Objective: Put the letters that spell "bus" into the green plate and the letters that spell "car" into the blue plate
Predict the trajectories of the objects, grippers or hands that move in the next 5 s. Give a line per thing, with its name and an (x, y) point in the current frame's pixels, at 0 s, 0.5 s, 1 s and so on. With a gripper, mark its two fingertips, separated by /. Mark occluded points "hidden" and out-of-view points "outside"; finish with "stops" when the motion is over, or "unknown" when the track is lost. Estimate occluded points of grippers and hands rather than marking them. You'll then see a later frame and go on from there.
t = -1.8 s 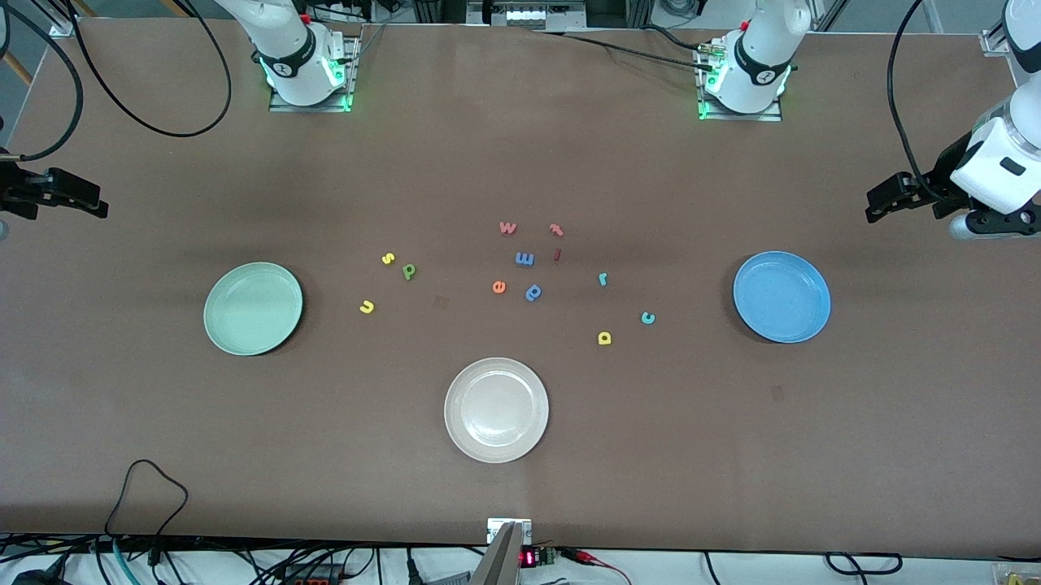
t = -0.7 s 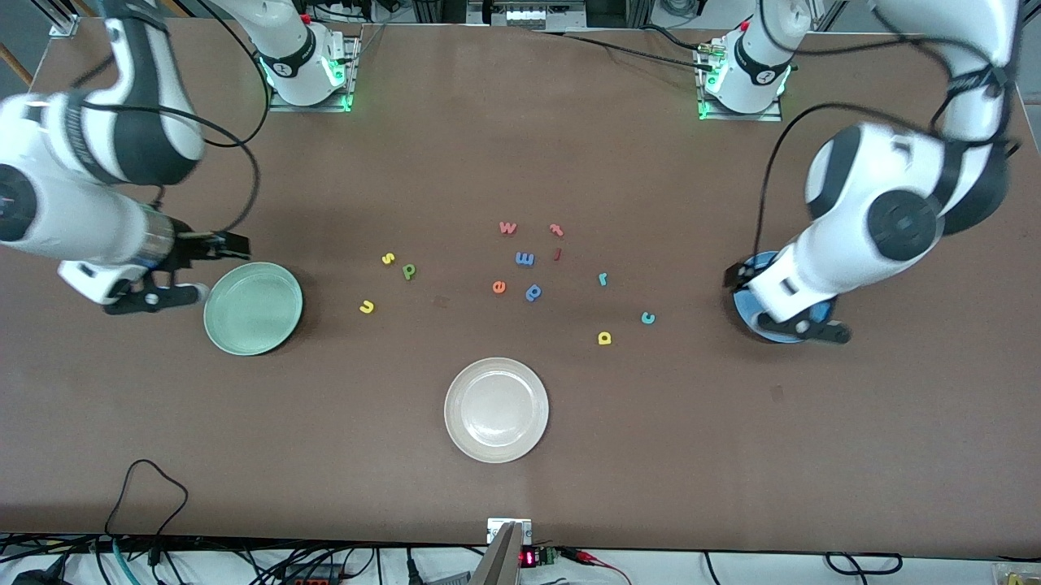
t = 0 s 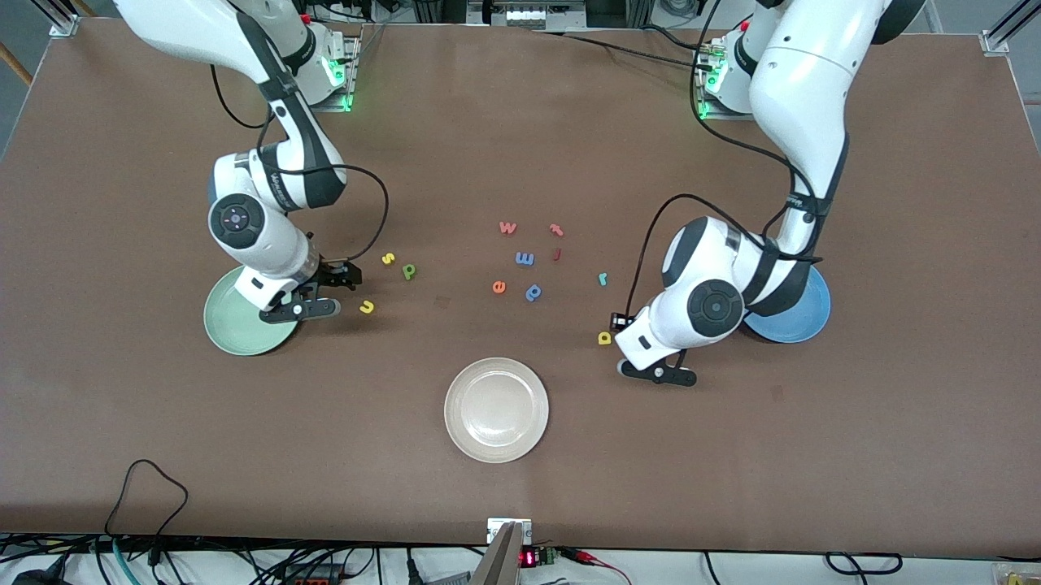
yellow letter u: (366, 305) (366, 305) (366, 305) (366, 305) (366, 305) (366, 305) hidden hidden hidden (254, 302) hidden
robot's left gripper: (621, 329)/(650, 334) (605, 335)/(633, 340) (597, 338)/(625, 343) (594, 339)/(622, 344) (597, 339)/(613, 343) (597, 342)/(609, 345) (686, 334)/(699, 335) (770, 310)/(783, 310) (772, 306)/(784, 306) (766, 304)/(788, 304) (743, 305)/(763, 308)
robot's right gripper: (305, 292)/(350, 286) (326, 307)/(369, 303) (338, 313)/(377, 310) (345, 310)/(382, 306) (350, 309)/(381, 305) (356, 309)/(378, 307) (358, 309)/(376, 307) (358, 309)/(372, 307) (270, 309)/(285, 308) (240, 301)/(262, 300) (270, 290)/(314, 286)

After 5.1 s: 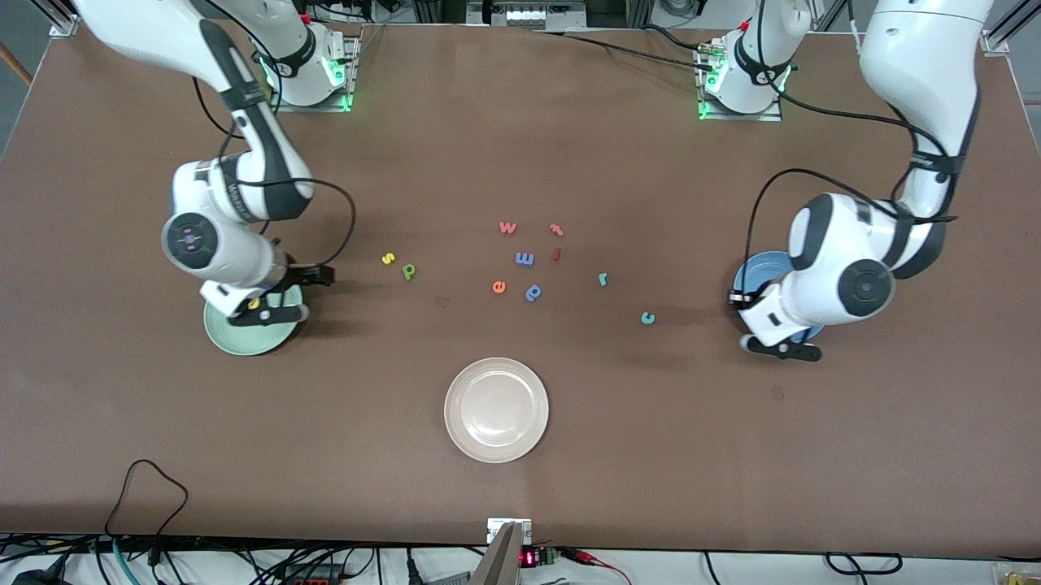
yellow letter s: (387, 258) (387, 258) (387, 258) (387, 258) (387, 258) hidden hidden (274, 296) hidden hidden (285, 299)
robot's left gripper: (734, 305)/(754, 308) (640, 308)/(660, 310) (642, 316)/(662, 319) (639, 317)/(661, 321) (638, 316)/(660, 320) (638, 317)/(658, 320) (644, 318)/(656, 320) (731, 312)/(744, 312) (785, 294)/(798, 293) (779, 294)/(800, 292) (749, 287)/(777, 289)
robot's right gripper: (282, 286)/(326, 282) (351, 262)/(387, 258) (365, 257)/(396, 250) (370, 258)/(396, 250) (377, 260)/(400, 253) (383, 259)/(394, 256) (329, 285)/(341, 282) (266, 294)/(280, 291) (275, 296)/(317, 288) (363, 280)/(397, 274) (395, 274)/(421, 270)

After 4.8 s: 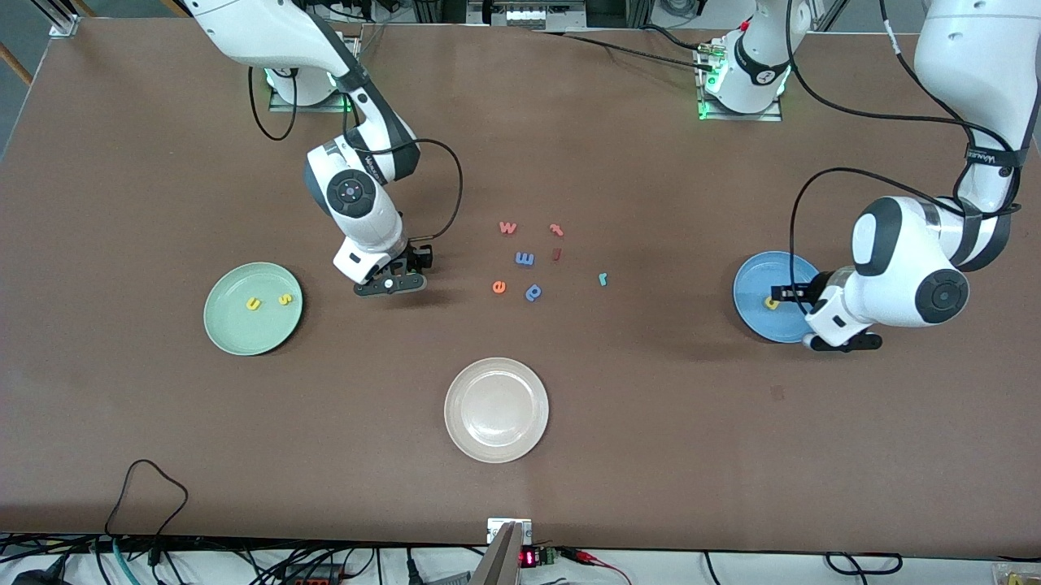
green letter b: (408, 271) hidden hidden hidden hidden hidden (263, 310) stops
robot's left gripper: (773, 293)/(802, 292) (676, 281)/(701, 287) (609, 284)/(634, 288) (598, 279)/(620, 282) (591, 276)/(613, 277) (594, 275)/(611, 276) (596, 276)/(611, 276) (599, 276)/(607, 277) (632, 289)/(640, 289) (751, 298)/(760, 297) (784, 280)/(792, 279)
robot's right gripper: (393, 276)/(419, 272) (394, 270)/(419, 267) (400, 268)/(420, 265) (404, 269)/(416, 267) (359, 289)/(371, 288) (268, 302)/(281, 301) (232, 307)/(261, 306) (138, 262)/(196, 261) (61, 229)/(124, 234) (58, 220)/(120, 226) (59, 220)/(120, 225)

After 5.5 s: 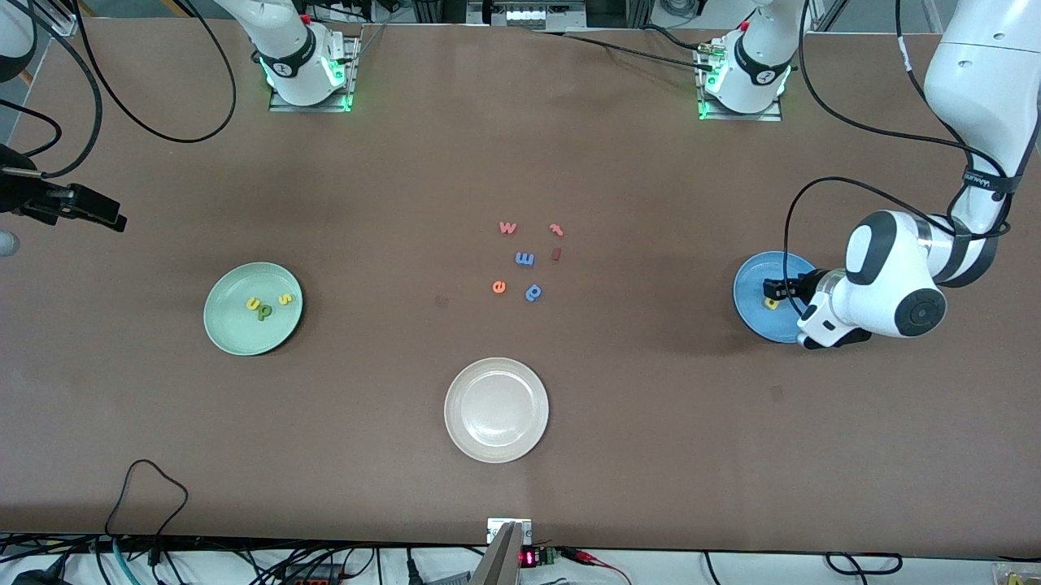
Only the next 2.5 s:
robot's left gripper: (768, 284)/(798, 279) (815, 323)/(864, 318) (881, 326)/(943, 326) (897, 297)/(961, 293) (891, 262)/(953, 258) (879, 236)/(941, 233)

